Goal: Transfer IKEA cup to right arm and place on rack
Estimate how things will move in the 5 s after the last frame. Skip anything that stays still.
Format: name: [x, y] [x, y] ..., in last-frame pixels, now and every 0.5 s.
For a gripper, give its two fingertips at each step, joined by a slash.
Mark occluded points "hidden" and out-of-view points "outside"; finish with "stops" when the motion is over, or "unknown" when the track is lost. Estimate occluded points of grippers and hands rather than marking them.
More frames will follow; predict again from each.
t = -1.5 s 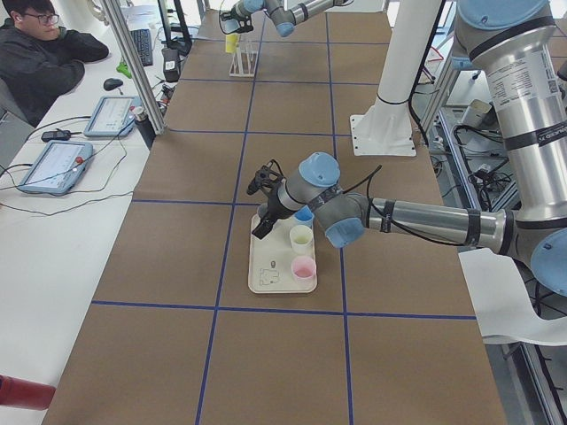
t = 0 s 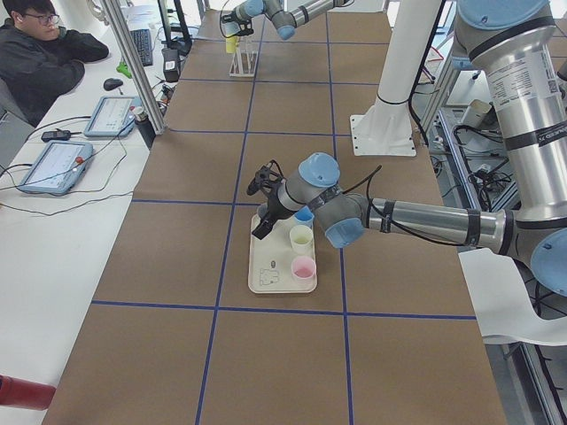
grey cup: [265, 214] [265, 214] [265, 214] [265, 214] [265, 214] [265, 214] [265, 214] [265, 214] [265, 213] [265, 213] [265, 197]
robot's left gripper: [255, 234]/[269, 212] [255, 233]/[269, 211] [255, 233]/[269, 211] [257, 232]/[272, 210] [259, 231]/[272, 209] [259, 230]/[271, 207] [259, 225]/[267, 202] [259, 226]/[264, 204] [261, 229]/[263, 213] [262, 219]/[262, 219] [261, 203]/[261, 203]
robot's right gripper: [236, 19]/[225, 21] [236, 19]/[225, 21] [237, 19]/[223, 21] [237, 21]/[222, 21] [245, 35]/[229, 29] [259, 49]/[243, 40] [274, 65]/[258, 57] [279, 74]/[263, 66] [279, 75]/[264, 67] [280, 75]/[264, 68] [284, 82]/[268, 75]

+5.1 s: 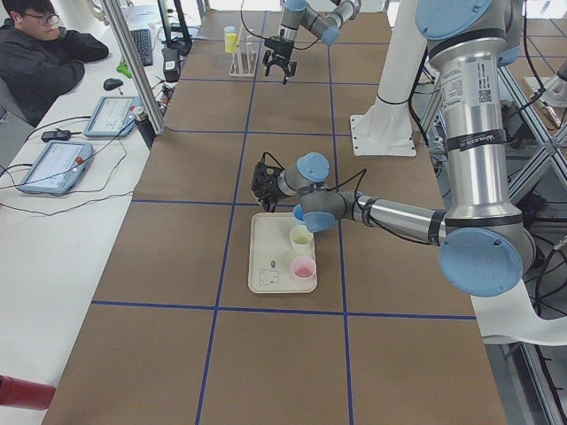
grey cup: [265, 195] [271, 163] [277, 131] [283, 105] [289, 105] [293, 106] [293, 106] [293, 107] [293, 107] [290, 106] [283, 104]
robot's left gripper: [261, 199]/[261, 198] [266, 160]/[266, 159] [276, 119]/[276, 118] [287, 106]/[287, 105] [294, 106]/[294, 106] [295, 109]/[295, 108] [295, 110]/[295, 109] [295, 113]/[294, 112] [293, 114]/[293, 114] [293, 114]/[293, 114] [292, 121]/[291, 108]
robot's right gripper: [284, 84]/[268, 77] [288, 95]/[271, 88] [296, 104]/[278, 98] [301, 108]/[282, 103] [302, 108]/[283, 103] [304, 109]/[284, 104] stops

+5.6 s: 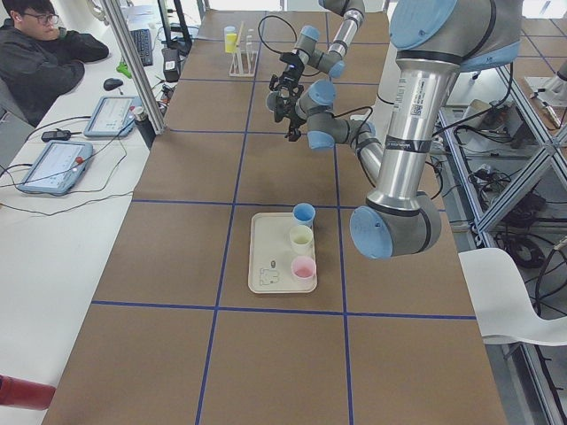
grey cup: [275, 101] [265, 81] [253, 58] [239, 33] [230, 22] [226, 20] [226, 26] [228, 33] [229, 40] [231, 46] [231, 50]
robot's left gripper: [287, 137]/[287, 115] [282, 150]/[284, 130] [271, 162]/[279, 144] stops
robot's right gripper: [285, 106]/[272, 100] [277, 90]/[265, 83] [260, 61]/[247, 52] [244, 29]/[232, 23] [233, 9]/[221, 7] [231, 13]/[219, 12] [232, 23]/[220, 21] [234, 27]/[222, 25] [237, 32]/[225, 31] [239, 35]/[225, 33] [235, 37]/[219, 34]

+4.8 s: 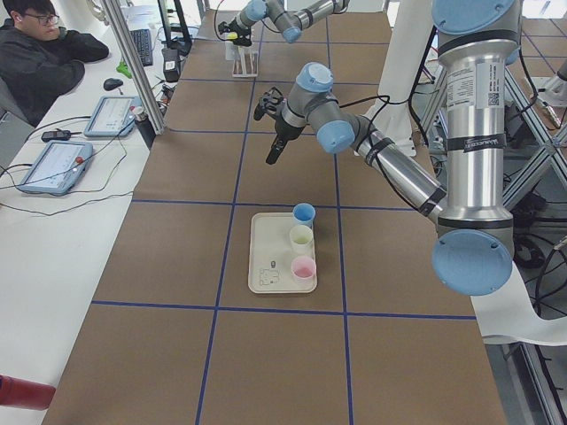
pale green cup: [301, 239] [301, 239] [301, 239] [301, 239] [301, 239] [301, 239] [301, 238] [297, 230] [292, 222] [288, 213] [286, 164]
robot's left gripper: [269, 163]/[279, 143] [269, 163]/[279, 143] [267, 173]/[277, 153] [271, 199]/[280, 178] [282, 228]/[291, 206] [286, 249]/[296, 228] [292, 252]/[302, 232] [295, 249]/[299, 241] [297, 237]/[298, 236] [285, 223]/[285, 222] [279, 165]/[279, 164]
robot's right gripper: [238, 35]/[222, 33] [234, 42]/[217, 35] [247, 58]/[230, 46] [266, 82]/[252, 71] [278, 93]/[264, 82] [281, 95]/[266, 85] [282, 96]/[267, 85] [282, 97]/[268, 86] [283, 97]/[269, 87] [284, 99]/[269, 88] [290, 109]/[274, 99]

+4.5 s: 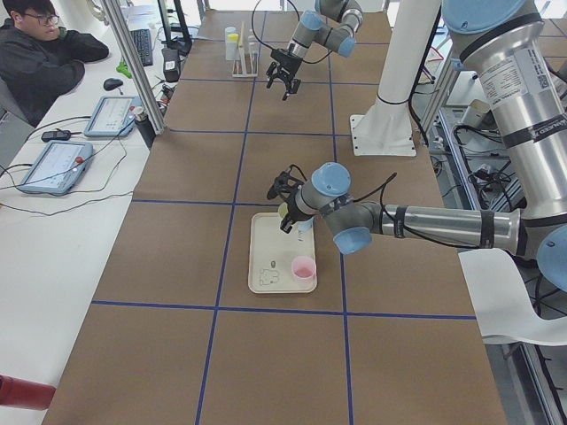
pale green cup: [288, 213] [286, 163] [285, 113] [287, 100] [290, 100] [291, 100] hidden hidden hidden hidden hidden
robot's left gripper: [285, 222]/[285, 222] [279, 164]/[279, 163] [285, 115]/[285, 114] [291, 103]/[292, 102] [292, 107]/[292, 107] stops
robot's right gripper: [284, 99]/[269, 88] [290, 109]/[275, 99] [299, 118]/[281, 111] [303, 116]/[284, 110] [304, 111]/[285, 105] stops

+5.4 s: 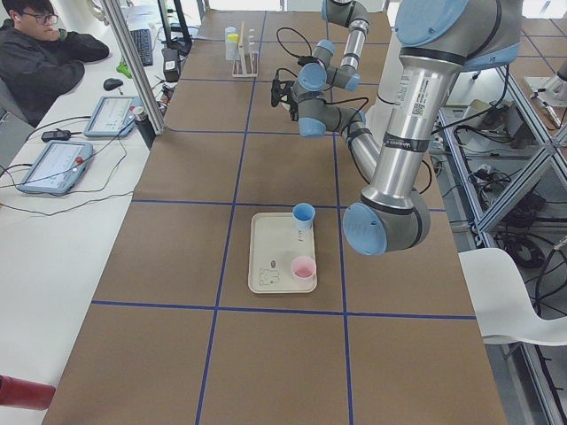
pale green cup: hidden hidden hidden [278, 88] [271, 61] [264, 34] [258, 19] [254, 24] [250, 28] [249, 31] [248, 34]
robot's left gripper: [292, 111]/[292, 110] [291, 114]/[292, 105] [286, 129]/[289, 107] [275, 164]/[282, 143] [261, 202]/[274, 183] stops
robot's right gripper: [300, 111]/[285, 105] [299, 110]/[284, 105] [291, 114]/[277, 107] [283, 99]/[271, 91] [272, 65]/[261, 54] [269, 30]/[257, 22] [267, 9]/[254, 5] [263, 16]/[251, 14] [259, 22]/[247, 20] stops

